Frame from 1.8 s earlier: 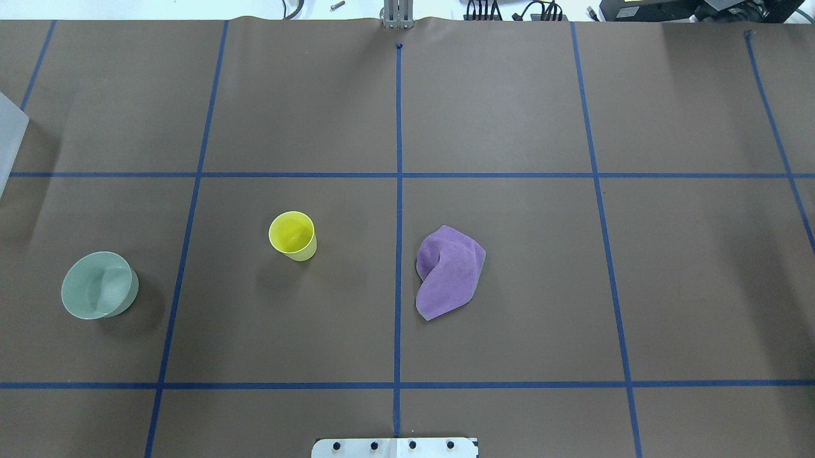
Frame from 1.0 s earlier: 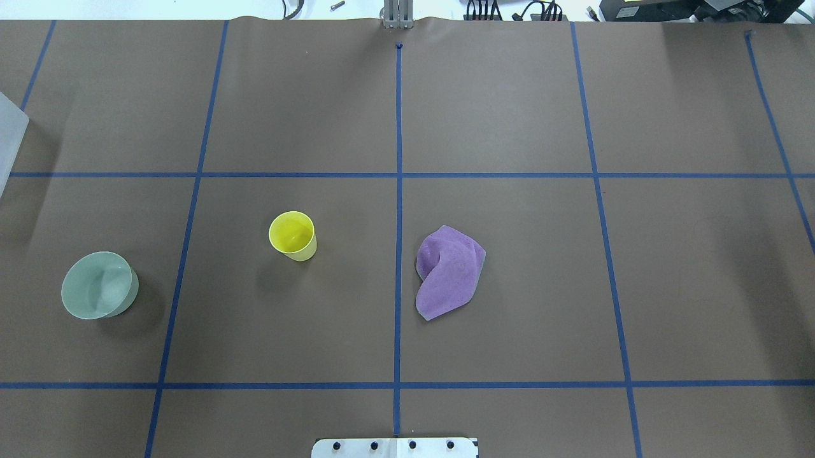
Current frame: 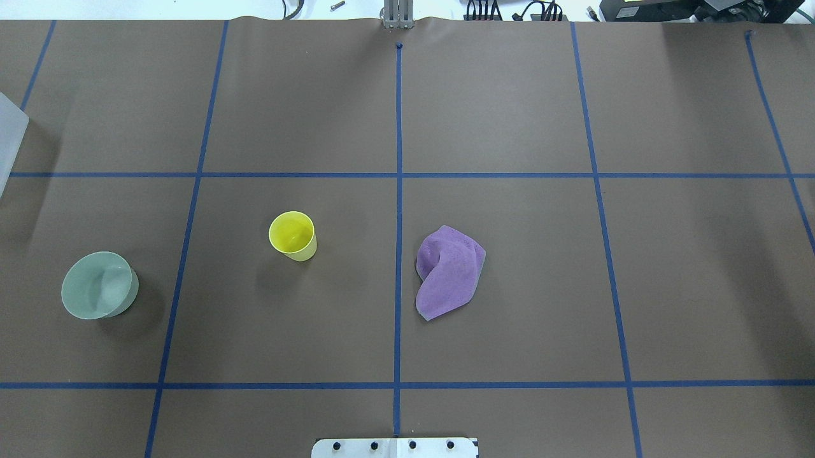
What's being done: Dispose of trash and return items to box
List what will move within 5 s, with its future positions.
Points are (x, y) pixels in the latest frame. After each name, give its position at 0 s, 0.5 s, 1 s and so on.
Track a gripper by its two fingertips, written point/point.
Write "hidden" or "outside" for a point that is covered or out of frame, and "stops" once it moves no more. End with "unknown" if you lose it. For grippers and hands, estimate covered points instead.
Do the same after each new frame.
pale green bowl: (99, 285) (99, 285) (99, 285) (99, 285) (99, 285) (103, 285) (106, 285) (101, 268) (36, 233) hidden hidden
robot's left gripper: outside outside outside (1, 260)/(47, 266) (42, 271)/(75, 276) (66, 277)/(82, 279) (76, 272)/(88, 274) (82, 269)/(83, 269) outside outside outside
robot's right gripper: outside (813, 160)/outside (757, 176)/(812, 170) stops

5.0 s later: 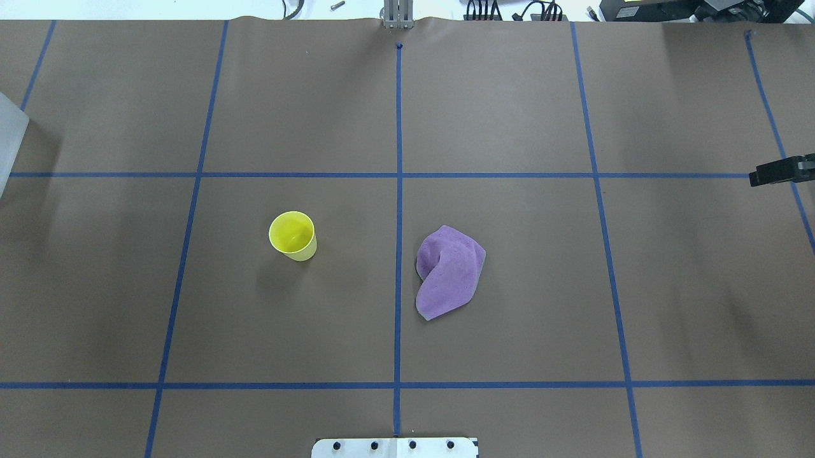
robot's left gripper: outside outside outside outside outside (7, 139)/(61, 137) (192, 230)/(242, 226) (256, 254)/(304, 248) (258, 247)/(305, 241) (251, 238)/(296, 231) (256, 240)/(289, 236)

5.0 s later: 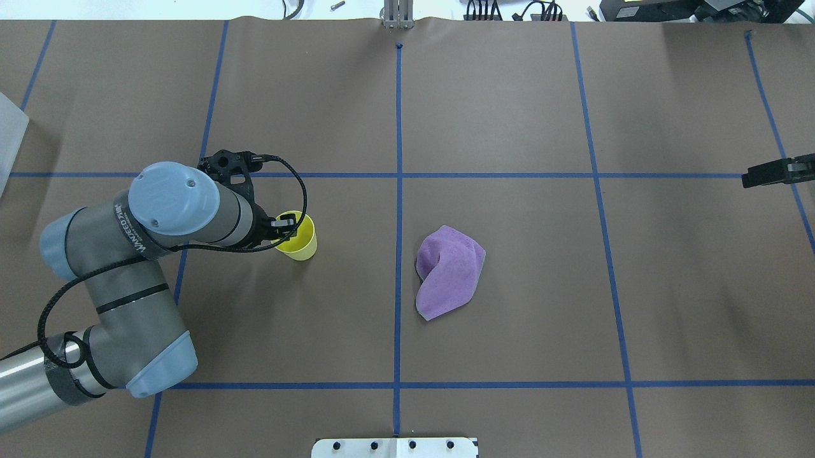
yellow cup: (294, 235) (298, 229) (196, 174) (67, 113) hidden hidden hidden hidden hidden hidden hidden
robot's left gripper: (255, 240)/(290, 235) (278, 234)/(279, 234) (216, 181)/(218, 181) (41, 107)/(42, 108) outside outside outside outside outside outside outside
robot's right gripper: (747, 182)/(802, 176) (746, 182)/(801, 176) (744, 183)/(799, 177) (743, 184)/(798, 178) (743, 184)/(798, 178) (740, 184)/(796, 178) (738, 184)/(793, 178) (736, 185)/(792, 177) (735, 184)/(791, 176) (730, 179)/(785, 172) (706, 178)/(760, 175)

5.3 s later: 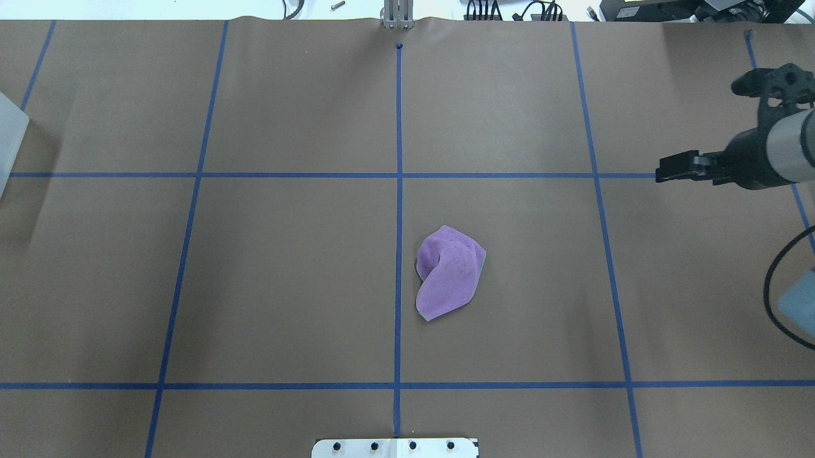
purple cloth: (450, 271) (450, 271) (450, 271) (450, 271) (466, 259) (519, 220) (572, 182) (645, 152) (802, 160) hidden hidden
robot's right gripper: (656, 176)/(710, 178) (518, 195)/(575, 204) (422, 227)/(475, 239) (421, 251)/(456, 257) (430, 259)/(450, 262) (442, 244)/(443, 244) (510, 183)/(511, 183) (681, 121)/(683, 121) outside outside outside

